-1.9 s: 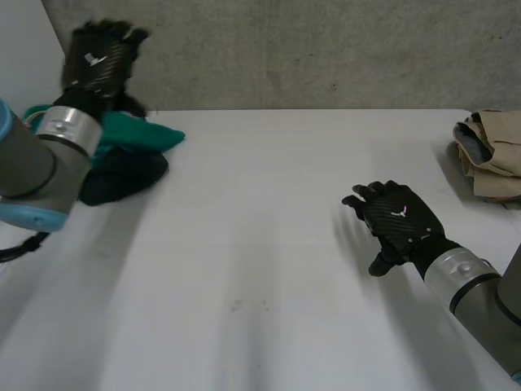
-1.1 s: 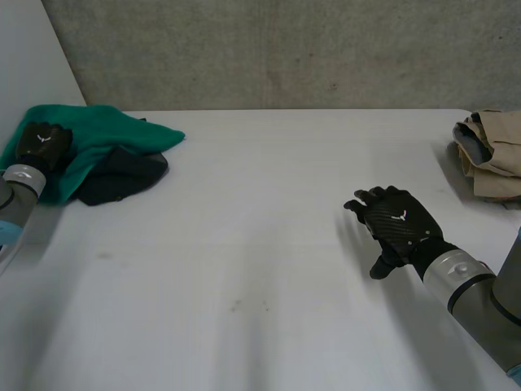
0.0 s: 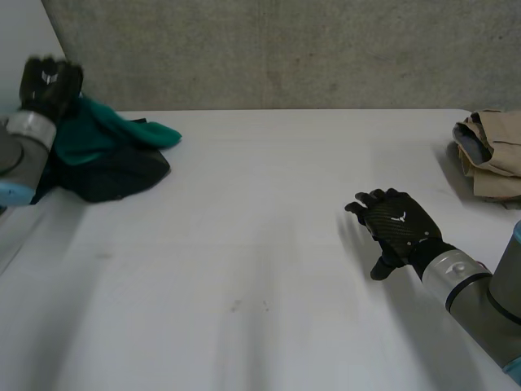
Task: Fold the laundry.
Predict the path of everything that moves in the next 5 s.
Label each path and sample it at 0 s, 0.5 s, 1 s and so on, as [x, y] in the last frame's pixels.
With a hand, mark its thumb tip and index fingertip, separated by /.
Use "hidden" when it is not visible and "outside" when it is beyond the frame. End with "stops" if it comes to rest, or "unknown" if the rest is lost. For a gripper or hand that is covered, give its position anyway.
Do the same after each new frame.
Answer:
green towel: [96, 130] [252, 228] [267, 241] [267, 241] [273, 183] [252, 158] [229, 158] [229, 159] [232, 148] [222, 206] [216, 229]
left black robot hand: [72, 99]/[79, 77] [285, 225]/[318, 148] [195, 205]/[208, 134] [259, 252]/[282, 200] [260, 147]/[278, 110] [248, 104]/[261, 71] [240, 105]/[246, 76] [242, 111]/[245, 84] [229, 85]/[227, 60] [199, 163]/[199, 144] [182, 209]/[192, 151]
right black robot hand: [375, 276]/[347, 208] [414, 229]/[402, 157] [365, 233]/[337, 160] [366, 270]/[333, 205] [391, 252]/[369, 187] [283, 248]/[283, 188] [209, 236]/[227, 185] [201, 228]/[221, 181] [252, 186]/[254, 155] [297, 154]/[291, 131] [314, 217]/[292, 157]

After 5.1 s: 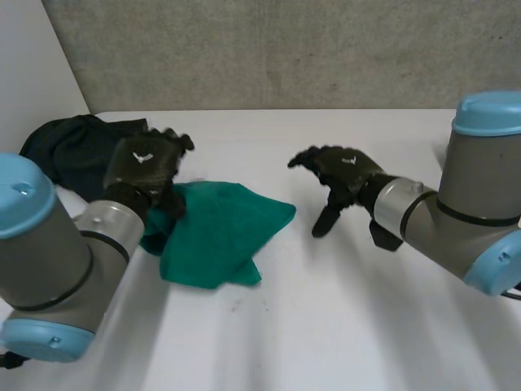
green towel: [215, 231] [221, 226] [242, 108] [238, 131] [259, 142] [276, 222] [288, 232] [305, 218] [309, 51] [285, 207] [285, 207]
left black robot hand: [179, 215]/[192, 147] [212, 187]/[225, 156] [223, 42]/[220, 15] [239, 78]/[237, 50] [194, 118]/[189, 90] [205, 194]/[209, 155] [234, 179]/[242, 128] [273, 180]/[285, 156] [194, 59]/[199, 31] [233, 260]/[254, 209] [174, 244]/[195, 192]
right black robot hand: [316, 234]/[290, 165] [353, 261]/[329, 198] [314, 223]/[316, 167] [213, 198]/[228, 160] [328, 163]/[329, 144] [369, 214]/[351, 191] [387, 215]/[366, 188] [394, 181]/[377, 157] [409, 57]/[401, 29] [374, 260]/[348, 226] [401, 242]/[379, 209]

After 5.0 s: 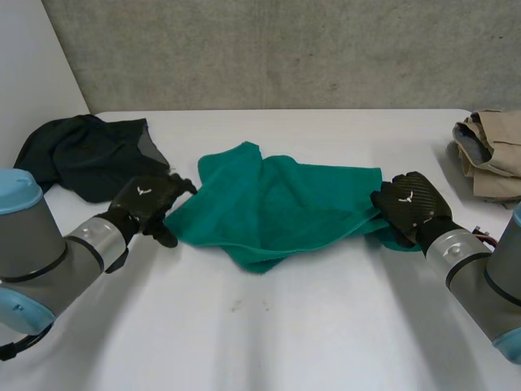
green towel: [285, 207] [285, 207] [285, 207] [297, 217] [297, 217] [291, 169] [286, 164] [278, 80] [272, 166] [271, 195] [271, 195]
left black robot hand: [174, 244]/[195, 192] [210, 248]/[227, 213] [189, 220]/[195, 200] [186, 223]/[194, 204] [184, 224]/[192, 204] [133, 143]/[142, 116] [148, 100]/[157, 70] [138, 96]/[148, 68] [145, 207]/[154, 174] [132, 243]/[144, 200] [140, 231]/[153, 194]
right black robot hand: [401, 242]/[379, 209] [401, 244]/[379, 212] [397, 261]/[373, 228] [404, 245]/[382, 167] [395, 292]/[383, 233] [448, 152]/[434, 119] [410, 96]/[396, 63] [407, 91]/[395, 55] [405, 210]/[391, 175] [417, 235]/[404, 202] [416, 236]/[403, 203]

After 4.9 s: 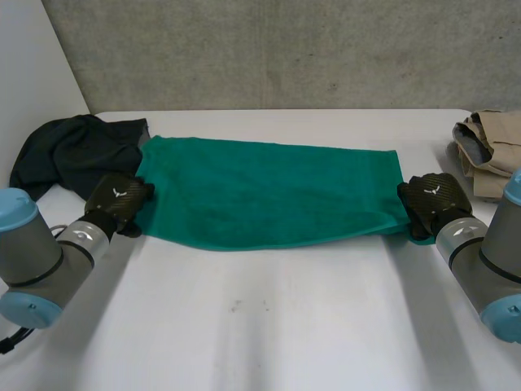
green towel: [271, 195] [271, 195] [271, 195] [271, 195] [271, 195] [271, 195] [271, 195] [272, 196] [274, 196] [281, 223] [289, 258]
left black robot hand: [138, 233]/[152, 194] [146, 222]/[157, 193] [143, 222]/[156, 197] [153, 228]/[167, 198] [152, 225]/[168, 198] [160, 234]/[175, 209] [166, 240]/[185, 207] [170, 228]/[185, 200] [167, 222]/[181, 202] [159, 236]/[174, 216] [151, 255]/[166, 231]
right black robot hand: [417, 235]/[403, 202] [415, 239]/[401, 205] [415, 240]/[401, 206] [417, 242]/[403, 207] [416, 242]/[402, 208] [416, 243]/[402, 209] [415, 244]/[401, 209] [413, 248]/[399, 213] [412, 248]/[398, 213] [422, 253]/[404, 220] [435, 259]/[411, 229]

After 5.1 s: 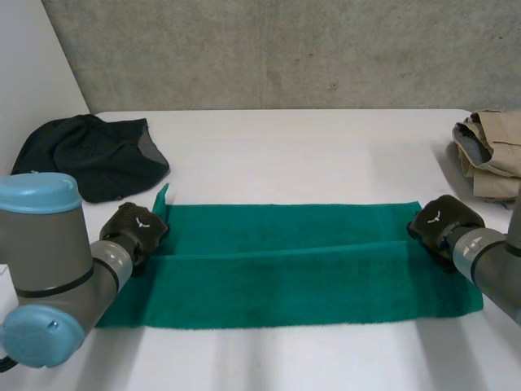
green towel: [291, 265] [273, 65] [275, 187] [297, 269] [303, 247] [297, 224] [296, 230] [304, 231] [328, 238] [273, 239] [273, 239]
left black robot hand: [149, 258]/[164, 235] [86, 2]/[91, 0] [145, 235]/[160, 204] [138, 334]/[160, 301] [169, 228]/[185, 203] [173, 191]/[186, 149] [170, 215]/[187, 138] [173, 227]/[188, 149] [162, 216]/[174, 135] [164, 212]/[178, 131] [252, 249]/[280, 175]
right black robot hand: [438, 261]/[413, 231] [470, 6]/[464, 0] [418, 220]/[395, 185] [495, 305]/[464, 274] [446, 226]/[424, 198] [430, 200]/[414, 160] [442, 225]/[425, 163] [458, 242]/[443, 209] [444, 223]/[419, 190] [237, 280]/[197, 237] [356, 277]/[335, 218]

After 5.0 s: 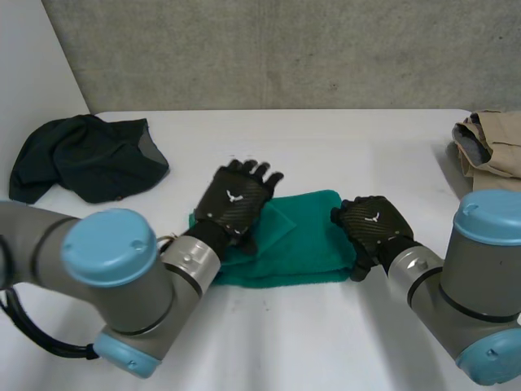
green towel: [273, 239] [263, 239] [278, 244] [282, 243] [262, 236] [253, 243] [249, 253] [250, 252] [246, 248] [250, 225] [286, 168]
left black robot hand: [252, 249]/[280, 175] [177, 209]/[186, 153] [216, 226]/[237, 154] [202, 214]/[215, 150] [181, 214]/[188, 137] [196, 246]/[203, 170] [220, 276]/[231, 204] [232, 206]/[268, 124] [240, 216]/[285, 127] [239, 214]/[289, 125] [232, 204]/[283, 112]
right black robot hand: [356, 277]/[335, 218] [349, 271]/[330, 226] [375, 272]/[353, 231] [381, 277]/[357, 236] [272, 277]/[239, 234] [264, 274]/[239, 221] [287, 269]/[272, 205] [290, 262]/[264, 191] [270, 280]/[244, 219] [262, 254]/[238, 210] [300, 173]/[282, 134]

